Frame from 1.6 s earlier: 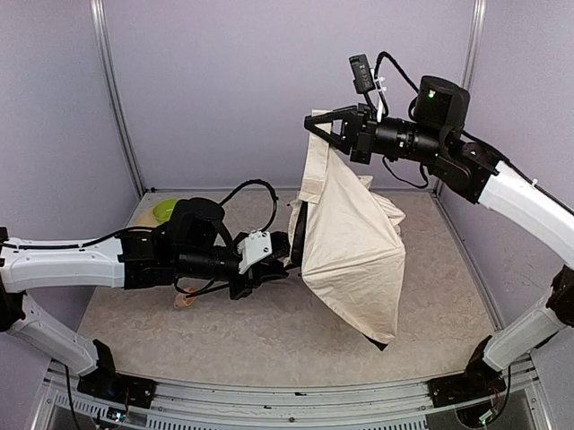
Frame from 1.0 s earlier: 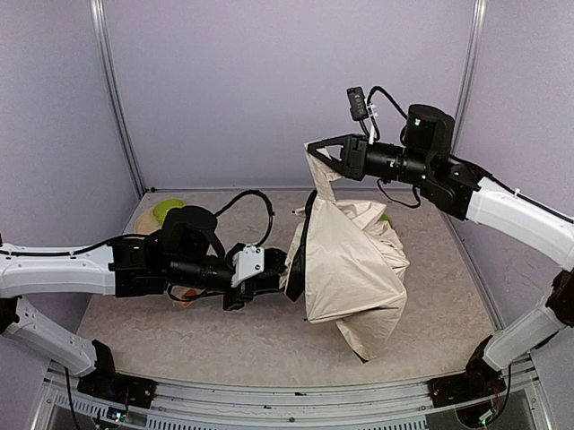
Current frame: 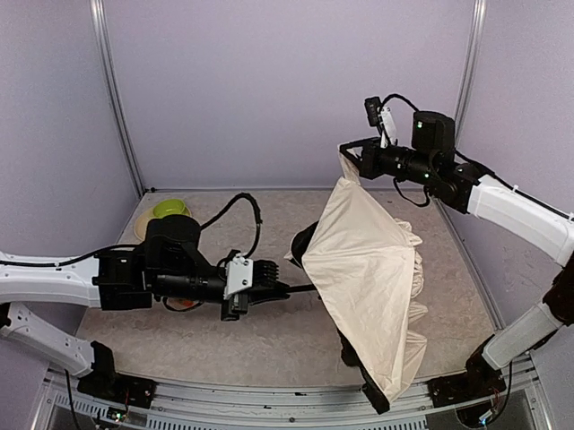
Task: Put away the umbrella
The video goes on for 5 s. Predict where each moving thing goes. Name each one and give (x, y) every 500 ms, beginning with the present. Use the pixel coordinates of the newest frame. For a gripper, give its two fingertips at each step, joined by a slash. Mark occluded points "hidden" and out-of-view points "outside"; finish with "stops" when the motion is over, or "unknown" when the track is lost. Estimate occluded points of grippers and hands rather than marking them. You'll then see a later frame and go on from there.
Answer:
beige and black folding umbrella: (355, 273) (334, 234) (313, 196) (294, 178) (298, 185) (313, 207) (329, 230) (342, 252) (329, 276) (317, 298) (316, 299)
robot's left gripper: (288, 289)/(288, 294) (241, 205)/(243, 208) (228, 202)/(231, 204) (210, 198)/(212, 200) (208, 186)/(210, 188) (273, 251)/(274, 255) (286, 279)/(287, 283) (288, 283)/(288, 287) (282, 306)/(282, 309) (281, 299)/(282, 331) (310, 231)/(320, 250)
robot's right gripper: (343, 148)/(343, 148) (333, 221)/(333, 221) (324, 249)/(324, 249) (355, 218)/(355, 218) (364, 205)/(364, 205) (337, 195)/(337, 195) (327, 170)/(327, 170) (327, 185)/(327, 185) (333, 236)/(333, 236) (326, 245)/(326, 245) (330, 229)/(330, 229)

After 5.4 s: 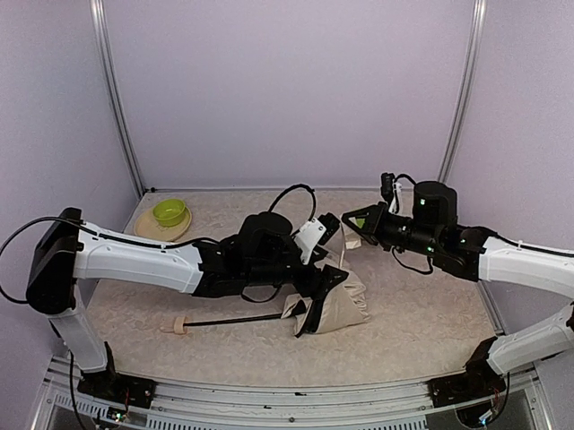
beige and black folding umbrella: (316, 300) (314, 295) (307, 291) (300, 289) (298, 283) (298, 277) (298, 278) (297, 276) (296, 271) (299, 247) (301, 226)
robot's left gripper: (327, 255)/(347, 275) (333, 263)/(334, 263) (331, 264)/(331, 264) (324, 245)/(325, 245) (307, 255)/(307, 255) (308, 250)/(308, 251) (307, 251)/(307, 252) (304, 252)/(304, 252) (304, 257)/(304, 257) (275, 189)/(287, 199) (293, 225)/(297, 249)
robot's right gripper: (344, 217)/(344, 217) (339, 211)/(346, 218) (348, 239)/(361, 241) (322, 276)/(331, 274) (327, 281)/(336, 279) (332, 261)/(347, 252) (318, 300)/(319, 263) (311, 300)/(306, 267) (311, 283)/(311, 277) (320, 269)/(319, 263) (336, 219)/(335, 213)

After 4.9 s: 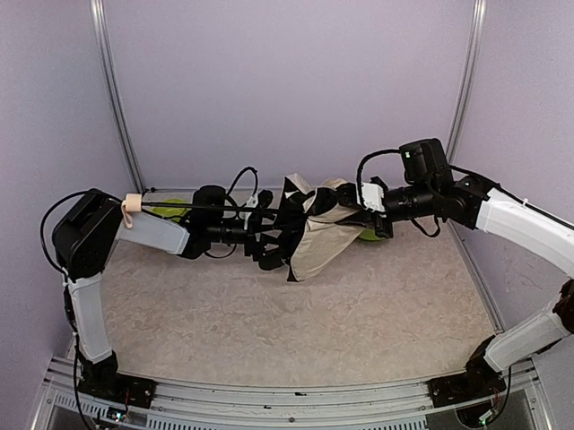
beige and black folding umbrella: (301, 226) (301, 230) (301, 233) (301, 227) (305, 234) (300, 259) (299, 274) (298, 282) (294, 272) (295, 272) (297, 269)
robot's left gripper: (284, 224)/(289, 246) (275, 221)/(280, 244) (284, 186)/(291, 225) (303, 205)/(306, 232) (314, 257)/(314, 259) (314, 259)/(313, 260) (307, 267)/(307, 267) (301, 268)/(302, 269) (297, 269)/(297, 270) (299, 269)/(300, 270) (297, 265)/(301, 273)
robot's right gripper: (336, 221)/(335, 214) (339, 222)/(338, 215) (347, 227)/(346, 220) (344, 214)/(344, 207) (334, 207)/(335, 202) (311, 260)/(313, 255) (299, 298)/(300, 293) (306, 301)/(313, 280) (318, 276)/(328, 254) (322, 293)/(328, 259) (309, 254)/(309, 254)

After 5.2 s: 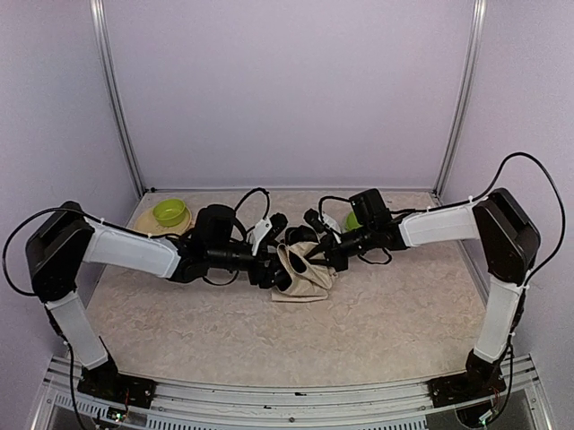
beige and black folding umbrella: (298, 267) (290, 281) (289, 281) (288, 282) (287, 286) (286, 288) (287, 286) (287, 287) (287, 289) (284, 292) (282, 296)
robot's left gripper: (290, 253)/(298, 272) (289, 249)/(293, 290) (280, 304)/(275, 338) (280, 299)/(280, 300) (292, 263)/(293, 264) (293, 261)/(293, 262) (293, 262)/(293, 262) (292, 272)/(292, 272) (291, 276)/(291, 276) (266, 237)/(279, 256) (260, 199)/(272, 228)
robot's right gripper: (305, 260)/(305, 260) (307, 269)/(307, 269) (307, 272)/(307, 272) (299, 279)/(299, 279) (290, 300)/(289, 297) (300, 267)/(307, 260) (327, 256)/(338, 247) (303, 312)/(307, 273) (301, 314)/(300, 282) (295, 312)/(296, 298) (292, 309)/(295, 301)

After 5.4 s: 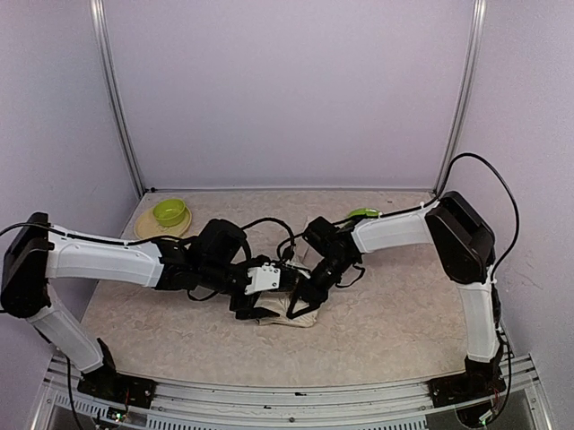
beige and black folding umbrella: (281, 298) (280, 298) (278, 297) (274, 296) (274, 299) (270, 301) (269, 303) (272, 302) (274, 304) (276, 307) (280, 307)
robot's left gripper: (281, 278)/(278, 314) (284, 298)/(279, 328) (289, 303)/(286, 315) (289, 297)/(290, 306) (292, 304)/(292, 310) (289, 301)/(292, 311) (255, 227)/(266, 244) (268, 271)/(273, 294) (274, 275)/(279, 303) (288, 293)/(285, 327) (289, 299)/(284, 330)
robot's right gripper: (290, 319)/(293, 314) (291, 315)/(294, 312) (300, 304)/(305, 300) (334, 268)/(342, 250) (305, 323)/(303, 288) (301, 310)/(300, 303) (301, 315)/(301, 309) (301, 320)/(302, 314) stops

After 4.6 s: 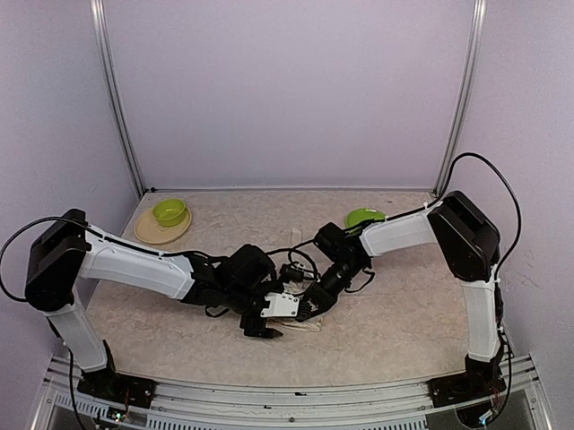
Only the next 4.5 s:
beige and black folding umbrella: (276, 308) (281, 307) (285, 307) (287, 307) (289, 302) (288, 300) (287, 300) (281, 300) (272, 302) (279, 303)
robot's left gripper: (285, 301)/(280, 334) (292, 297)/(288, 323) (284, 279)/(281, 320) (292, 293)/(289, 323) (295, 308)/(294, 319) (297, 308)/(297, 315) (297, 309)/(297, 316) (293, 306)/(295, 314) (267, 285)/(276, 299) (244, 218)/(257, 242)
robot's right gripper: (300, 322)/(301, 320) (306, 317)/(307, 315) (308, 320)/(309, 318) (308, 320)/(309, 319) (334, 289)/(341, 284) (319, 321)/(320, 292) (312, 319)/(310, 287) (307, 304)/(306, 296) (293, 312)/(293, 301) (301, 323)/(303, 315)

